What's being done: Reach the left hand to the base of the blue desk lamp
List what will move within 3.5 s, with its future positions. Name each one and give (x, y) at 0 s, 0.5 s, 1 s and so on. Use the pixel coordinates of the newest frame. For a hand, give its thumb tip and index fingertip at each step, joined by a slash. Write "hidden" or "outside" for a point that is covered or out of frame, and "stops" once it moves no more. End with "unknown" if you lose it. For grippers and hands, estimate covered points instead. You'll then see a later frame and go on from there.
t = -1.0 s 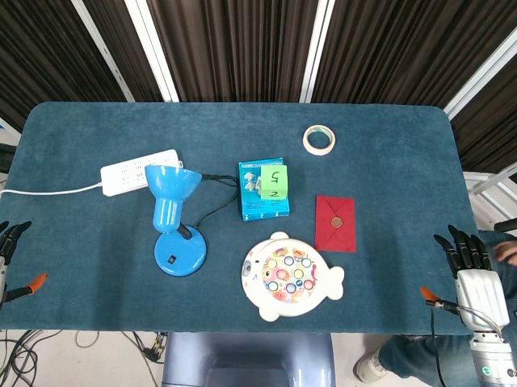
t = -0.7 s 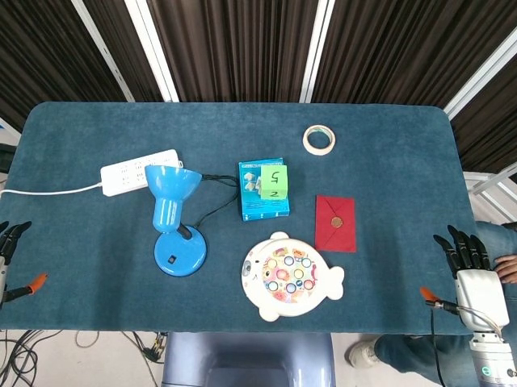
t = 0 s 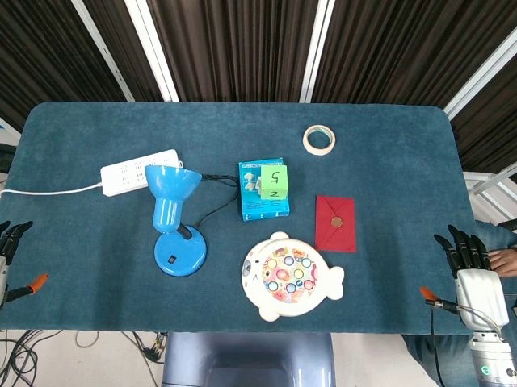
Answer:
left robot hand: (48, 274)/(32, 223) (66, 262)/(71, 228) (128, 278)/(143, 252) (148, 282)/(165, 255) (153, 284)/(174, 258) (154, 286)/(174, 258) stops
right robot hand: (420, 288)/(435, 235) (422, 286)/(438, 234) (425, 285)/(442, 232) (427, 283)/(445, 232) (430, 284)/(448, 232) stops
human hand: (489, 253)/(487, 259) (492, 253)/(490, 259) (498, 255)/(494, 261) (499, 252)/(497, 258) stops

